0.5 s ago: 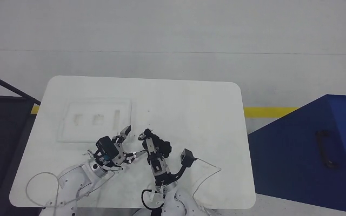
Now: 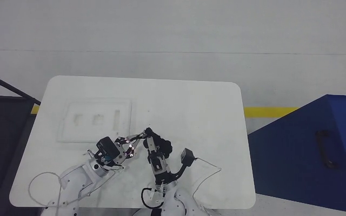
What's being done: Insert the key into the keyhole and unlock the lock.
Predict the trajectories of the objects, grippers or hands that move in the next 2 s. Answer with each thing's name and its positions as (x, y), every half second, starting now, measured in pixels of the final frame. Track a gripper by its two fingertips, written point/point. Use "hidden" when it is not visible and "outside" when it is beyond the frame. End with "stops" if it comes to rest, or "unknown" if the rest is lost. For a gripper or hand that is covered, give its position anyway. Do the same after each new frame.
robot's left gripper: (141, 135)/(141, 135) (135, 137)/(135, 137) (134, 139)/(135, 140) (117, 124)/(140, 151) (100, 123)/(126, 149)
robot's right gripper: (149, 137)/(149, 136) (154, 131)/(154, 131) (159, 129)/(159, 129) (161, 130)/(161, 129) (158, 133)/(158, 133)

